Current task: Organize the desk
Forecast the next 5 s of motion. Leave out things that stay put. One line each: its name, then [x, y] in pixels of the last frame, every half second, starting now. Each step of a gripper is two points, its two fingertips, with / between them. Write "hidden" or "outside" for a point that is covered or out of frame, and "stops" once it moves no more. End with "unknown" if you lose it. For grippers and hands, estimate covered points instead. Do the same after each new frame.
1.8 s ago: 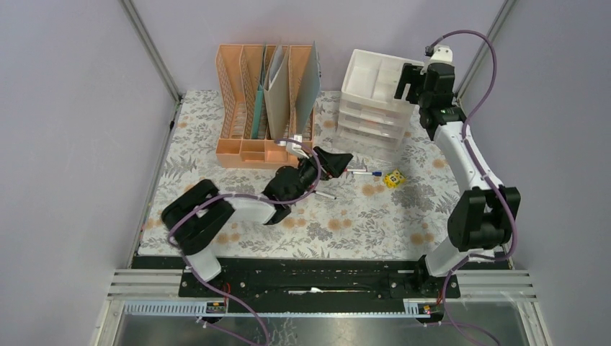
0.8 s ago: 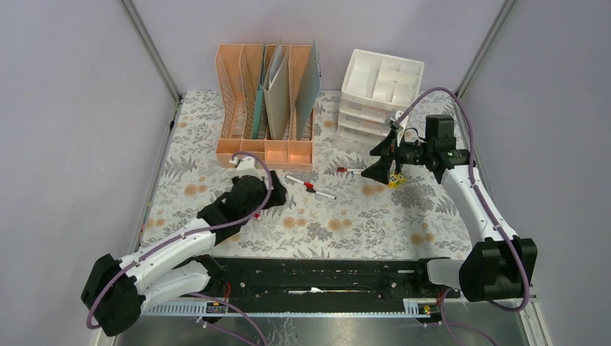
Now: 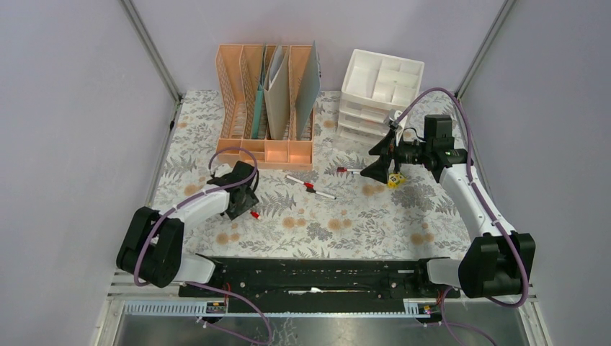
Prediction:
red-capped marker: [250, 207] [251, 210] [261, 207] [288, 196] [307, 187] [321, 179] [333, 174] [333, 173] [345, 161] hidden hidden
robot's left gripper: [238, 213]/[251, 204] [243, 210]/[247, 207] [256, 205]/[256, 205] [286, 195]/[286, 195] [308, 182]/[308, 182] [319, 174]/[319, 174] [334, 169]/[334, 169] [330, 168]/[335, 168] [292, 168]/[310, 169] [251, 188]/[273, 183] [237, 196]/[260, 187]
robot's right gripper: [360, 172]/[368, 153] [360, 172]/[368, 153] [359, 174]/[366, 154] [347, 184]/[351, 165] [341, 184]/[344, 166] [336, 182]/[340, 168] [329, 179]/[333, 173] [329, 177]/[329, 177] [342, 166]/[342, 166] [362, 145]/[362, 145] [362, 151]/[362, 151]

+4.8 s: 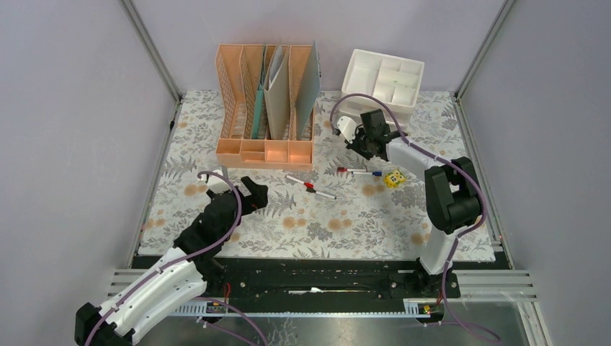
black-capped marker: hidden hidden hidden hidden hidden hidden [222, 197] [247, 205] [277, 201] [302, 194] [320, 186]
robot's left gripper: [242, 193]/[265, 186] [234, 196]/[257, 187] [231, 198]/[254, 188] [227, 204]/[250, 192] [213, 211]/[233, 195] [211, 211]/[221, 201] [221, 196]/[221, 195] [245, 202]/[245, 202] [279, 195]/[280, 195] [303, 190]/[304, 190] [321, 182]/[321, 182]
robot's right gripper: [361, 150]/[361, 150] [363, 148]/[363, 148] [380, 124]/[381, 122] [374, 134]/[381, 123] [348, 151]/[355, 139] [344, 173]/[350, 159] [344, 174]/[349, 160] [342, 178]/[347, 163] [339, 184]/[341, 170] [333, 186]/[335, 172] [330, 183]/[333, 171]

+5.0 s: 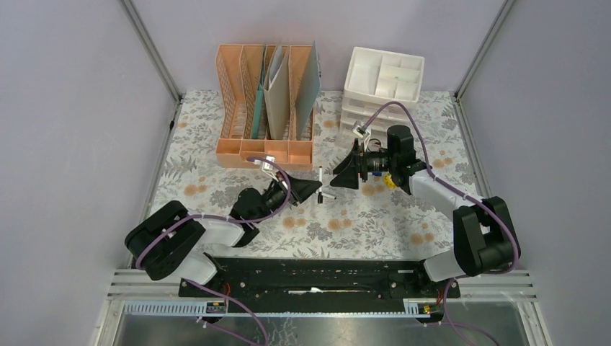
black-capped marker: [320, 185] [323, 179] [326, 173] [326, 172] [342, 160] [360, 141] hidden hidden hidden hidden hidden
robot's left gripper: [321, 182]/[321, 182] [326, 170]/[326, 170] [326, 169]/[327, 169] [312, 164]/[323, 165] [271, 174]/[289, 176] [265, 186]/[286, 186] [269, 193]/[289, 193] [270, 195]/[290, 195] [276, 197]/[294, 197] [289, 197]/[307, 195] [301, 193]/[319, 189]
robot's right gripper: [330, 182]/[333, 172] [324, 182]/[325, 175] [321, 182]/[322, 181] [322, 182]/[322, 181] [341, 170]/[342, 168] [360, 147]/[362, 144] [379, 139]/[380, 136] [383, 137]/[385, 133] [377, 141]/[384, 128] [356, 165]/[364, 150] [351, 176]/[357, 162]

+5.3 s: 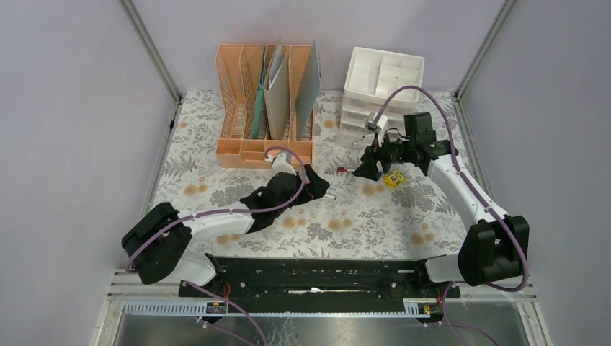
black-capped marker: [321, 193] [321, 193] [321, 193] [320, 194] [319, 196] [318, 198] [310, 206] [312, 199] [321, 187] [328, 180] [331, 175]
robot's left gripper: [307, 189]/[328, 183] [307, 186]/[331, 178] [309, 183]/[331, 173] [306, 190]/[325, 182] [308, 193]/[324, 187] [314, 194]/[315, 194] [302, 207]/[303, 207] [310, 193]/[311, 192] [321, 177]/[322, 177] [327, 172]/[328, 172] [318, 171]/[332, 170]
robot's right gripper: [354, 173]/[361, 159] [355, 172]/[362, 159] [356, 172]/[363, 159] [358, 170]/[365, 157] [359, 170]/[366, 157] [359, 170]/[366, 157] [357, 173]/[362, 160] [342, 186]/[345, 175] [331, 186]/[333, 177] [323, 189]/[325, 185] [324, 183]/[324, 183]

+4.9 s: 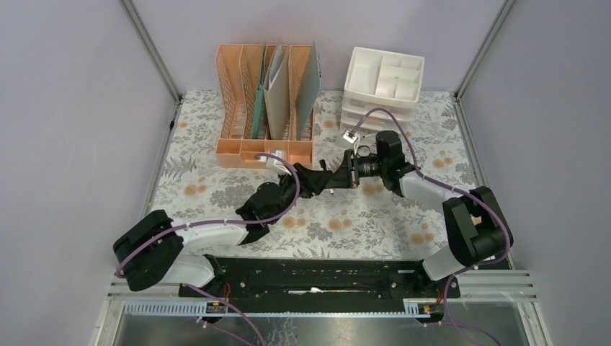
black-capped marker: [327, 178] [358, 156] hidden hidden hidden hidden hidden hidden hidden hidden hidden
red-capped marker: hidden [351, 170] [351, 170] [351, 170] [351, 170] [351, 170] [351, 171] [352, 171] [352, 171] [355, 168] [357, 157]
robot's left gripper: [321, 172]/[331, 170] [296, 176]/[317, 177] [279, 185]/[301, 185] [274, 187]/[296, 188] stops
robot's right gripper: [324, 185]/[324, 185] [355, 155]/[355, 155] [379, 133]/[379, 133] [383, 136]/[387, 125] [369, 141]/[377, 126] [353, 165]/[359, 153] [349, 168]/[354, 157] [345, 169]/[349, 158] [347, 172]/[350, 163] [350, 164]/[350, 164] [351, 155]/[351, 155]

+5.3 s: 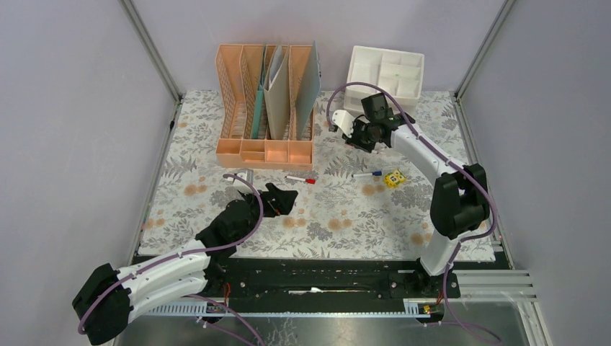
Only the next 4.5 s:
robot's left gripper: [275, 192]/[296, 191] [275, 192]/[295, 190] [274, 192]/[294, 190] [276, 193]/[295, 190] [284, 194]/[303, 190] [289, 191]/[312, 182] [288, 191]/[312, 181] [292, 190]/[315, 180] [293, 184]/[312, 175] [290, 184]/[306, 176]
robot's right gripper: [356, 145]/[356, 145] [368, 127]/[368, 127] [369, 132]/[372, 122] [356, 146]/[363, 132] [348, 184]/[353, 169] [350, 183]/[356, 168] [354, 180]/[361, 165] stops

